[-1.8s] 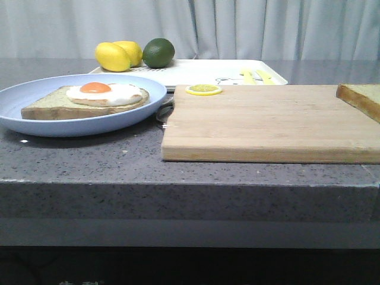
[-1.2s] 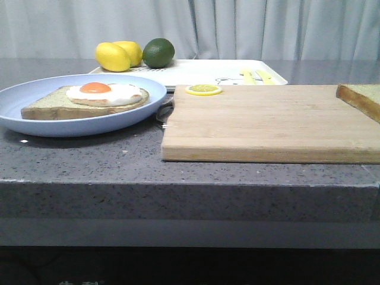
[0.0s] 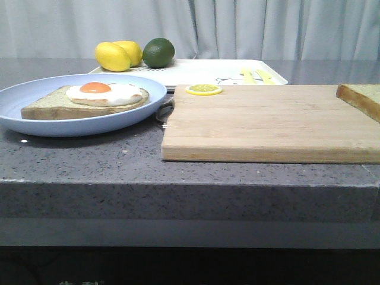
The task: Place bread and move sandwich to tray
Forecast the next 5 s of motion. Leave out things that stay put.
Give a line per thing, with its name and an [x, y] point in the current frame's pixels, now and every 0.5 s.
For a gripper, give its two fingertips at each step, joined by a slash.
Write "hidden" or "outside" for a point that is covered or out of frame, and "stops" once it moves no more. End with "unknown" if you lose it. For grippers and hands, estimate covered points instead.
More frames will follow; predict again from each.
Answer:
plain bread slice: [365, 100] [365, 100] [365, 100] [365, 100] [365, 100] [365, 100] [365, 95] [364, 76] [362, 57] hidden [52, 9]

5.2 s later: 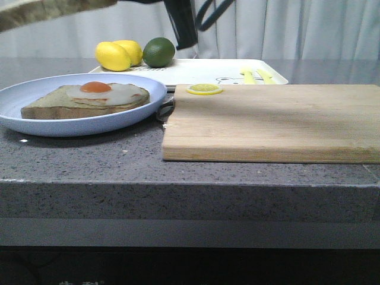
plain bread slice: [52, 9] [70, 83] [68, 84] stops
robot's left gripper: outside outside outside outside outside outside outside outside outside outside/[6, 92] outside/[19, 109]
robot's right gripper: outside [126, 66]/[130, 74] [124, 57]/[135, 80] [155, 18]/[172, 44] outside outside outside outside outside stops

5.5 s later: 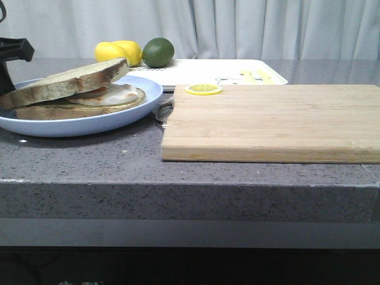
plain bread slice: [65, 83] [79, 50] [92, 16] [133, 16] [159, 33] [166, 43] [168, 48] [172, 53] stops
light blue plate: [75, 105] [90, 73] [106, 40] [139, 36] [164, 49] [171, 58] [173, 63] [177, 67] stops
bread slice with fried egg: [81, 103] [97, 70] [113, 37] [145, 35] [169, 47] [174, 58] [177, 64] [180, 66] stops
robot's left gripper: [6, 112]/[14, 111] [2, 87]/[5, 86] [32, 16]/[35, 14] [98, 27]/[99, 26] [127, 53]/[128, 52] [129, 59]/[131, 58] [132, 66]/[134, 65] [129, 66]/[146, 52] [125, 50]/[143, 35] [131, 19]/[132, 19] outside

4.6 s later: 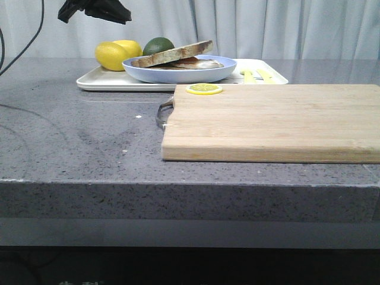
robot's left gripper: [132, 21]/[132, 21] outside outside [36, 8]/[36, 8] outside outside outside outside outside outside outside

